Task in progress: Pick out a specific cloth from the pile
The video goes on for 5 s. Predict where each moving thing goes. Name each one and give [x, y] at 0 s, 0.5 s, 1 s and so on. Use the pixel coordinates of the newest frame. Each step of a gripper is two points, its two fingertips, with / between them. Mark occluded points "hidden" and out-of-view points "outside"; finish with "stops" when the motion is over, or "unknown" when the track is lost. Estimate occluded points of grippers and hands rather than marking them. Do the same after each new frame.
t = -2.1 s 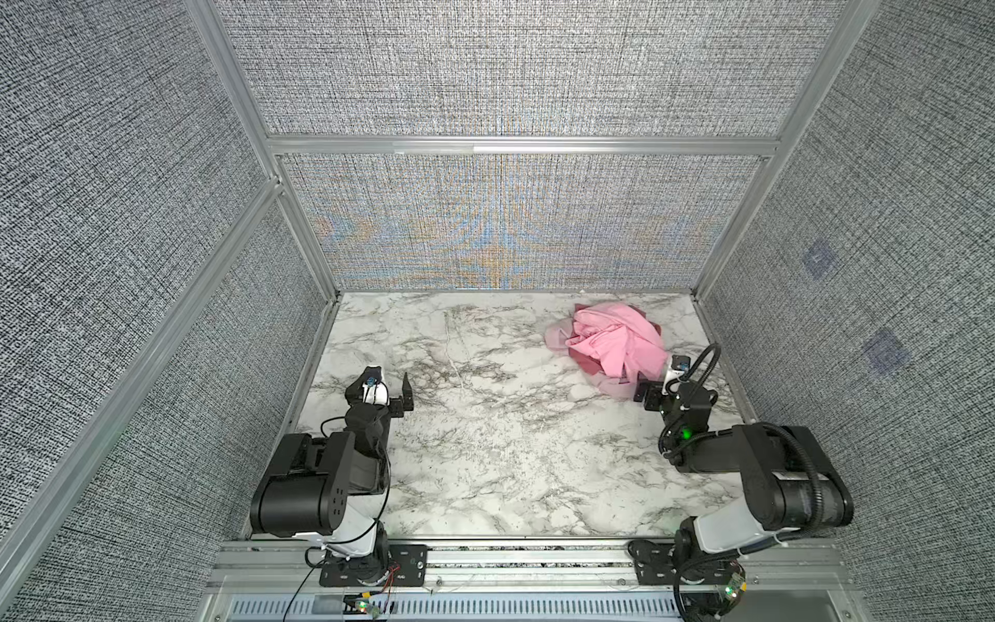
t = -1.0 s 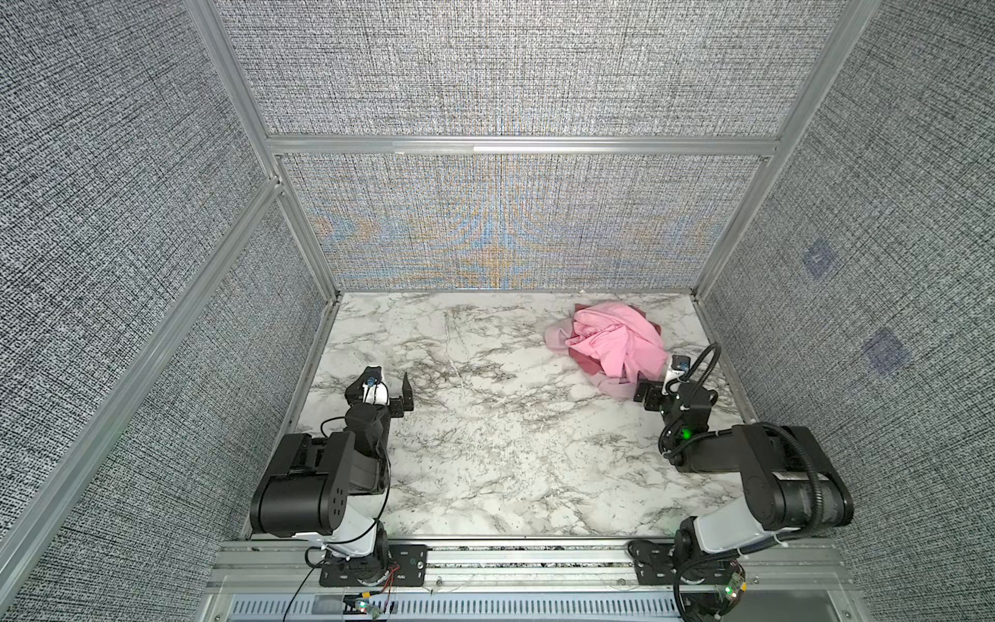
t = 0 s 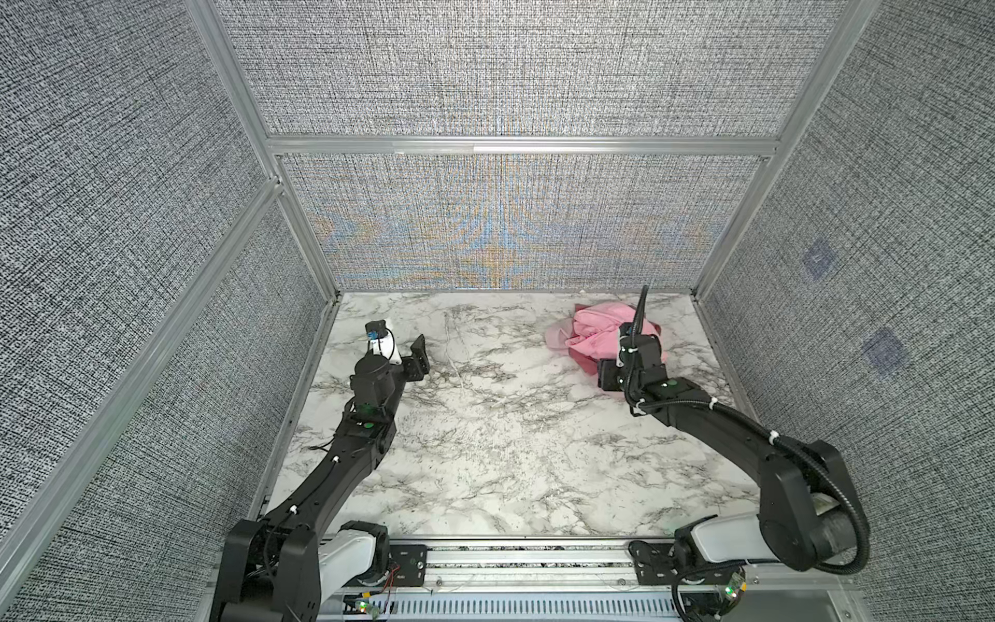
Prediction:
pale mauve cloth: [600, 355] [600, 355] [600, 355] [600, 352] [603, 358] [615, 362] [609, 333] [525, 323] [463, 378] [435, 390] [422, 404]
bright pink cloth: [619, 341] [619, 341] [619, 339] [620, 335] [613, 341] [615, 350] [631, 378] [620, 368] stops
dark red cloth: [606, 342] [606, 342] [606, 342] [606, 336] [603, 337] hidden [613, 379] [605, 377] stops
robot's left gripper: [392, 340]/[422, 337] [404, 349]/[431, 345] [404, 347]/[432, 343] [403, 347]/[431, 343] [402, 344]/[430, 340] [399, 343]/[428, 339] [392, 329]/[422, 324] [359, 315]/[394, 307] [328, 331]/[365, 320] [321, 335]/[362, 323] [338, 337]/[378, 328]
robot's right gripper: [599, 366]/[623, 366] [593, 387]/[612, 389] [603, 378]/[611, 379] [621, 360]/[622, 360] [635, 331]/[636, 331] [642, 299]/[643, 300] [634, 257]/[635, 257] [555, 249]/[555, 248] [460, 302]/[461, 301] [401, 351]/[402, 350] [403, 372]/[422, 361]

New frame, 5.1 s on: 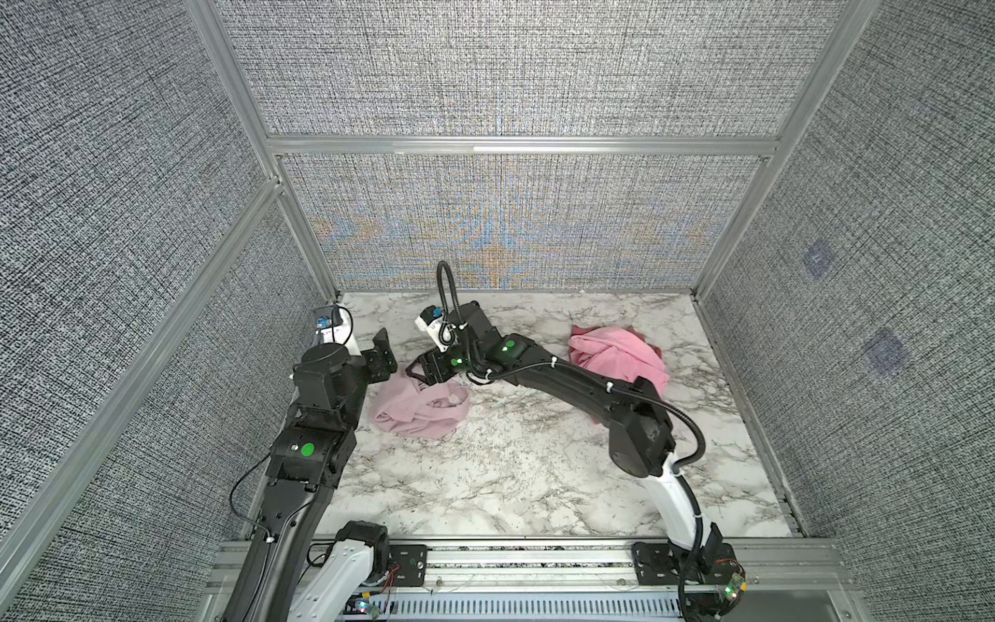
robot's left gripper: [345, 338]/[384, 330] [420, 366]/[448, 368] [456, 395]/[479, 399] [458, 401]/[476, 404] [469, 377]/[471, 377] [443, 334]/[445, 334] [402, 359]/[403, 359] [391, 388]/[393, 387] [374, 369]/[400, 361] [437, 437]/[461, 440] [449, 449]/[471, 453]
robot's right gripper: [409, 369]/[428, 358] [492, 361]/[514, 354] [549, 356]/[571, 354] [558, 359]/[581, 357] [563, 357]/[586, 356] [565, 356]/[588, 356] [565, 357]/[589, 357] [563, 358]/[586, 357] [565, 360]/[588, 359] [564, 367]/[587, 368] [566, 367]/[588, 367]

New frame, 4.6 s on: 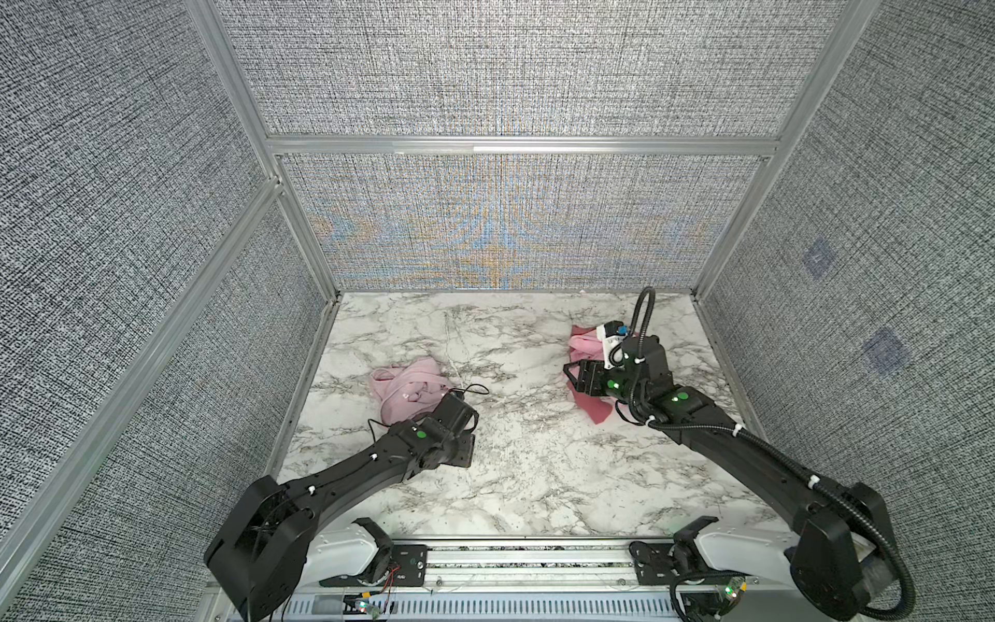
pale mauve cloth: [412, 393] [413, 394] [416, 394] [428, 393] [435, 395] [426, 391] stops
robot's left gripper: [446, 445]/[470, 449] [449, 448]/[470, 450] [460, 440]/[462, 440] [477, 391]/[478, 391] [423, 353]/[424, 353] [392, 370]/[393, 370] [396, 390]/[397, 389] [384, 371]/[400, 365] [405, 360]/[424, 358] [431, 399]/[449, 398] [421, 404]/[438, 401]

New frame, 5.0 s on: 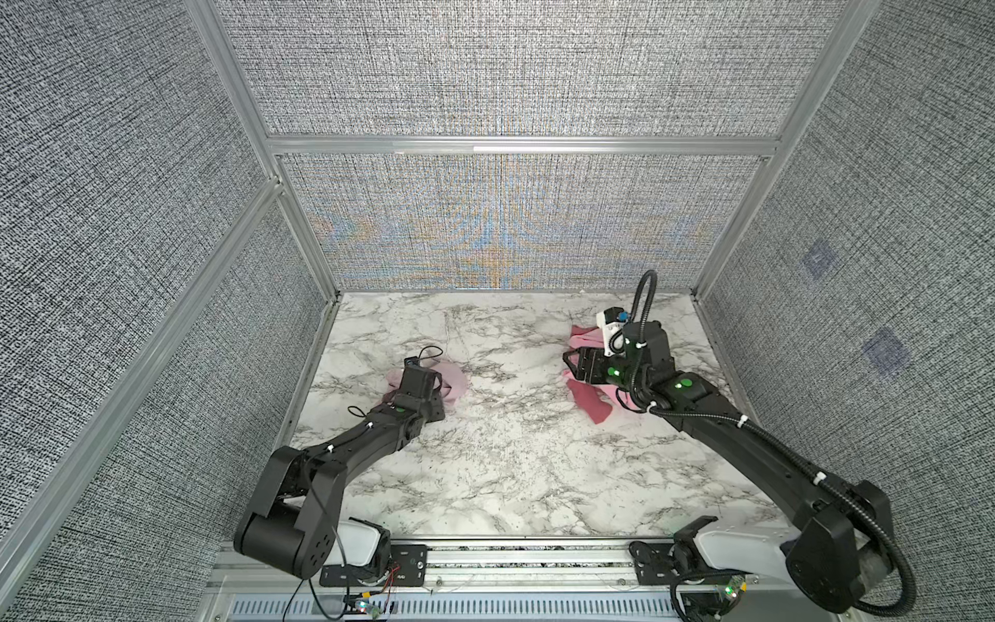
pale mauve cloth: [424, 387] [408, 369] [397, 360] [390, 355] stops
robot's left gripper: [419, 404]/[437, 401] [392, 378]/[407, 372] [385, 355]/[399, 349] [397, 352]/[415, 348] [380, 356]/[404, 352] [373, 359]/[403, 354] [359, 370]/[392, 362] [354, 386]/[387, 378] [359, 382]/[395, 377] stops
robot's right gripper: [564, 356]/[587, 356] [559, 351]/[583, 352] [561, 345]/[584, 346] [613, 341]/[642, 344] [661, 379]/[696, 389] [677, 381]/[717, 398] [672, 380]/[714, 396] [660, 380]/[700, 392] [645, 375]/[685, 381] stops

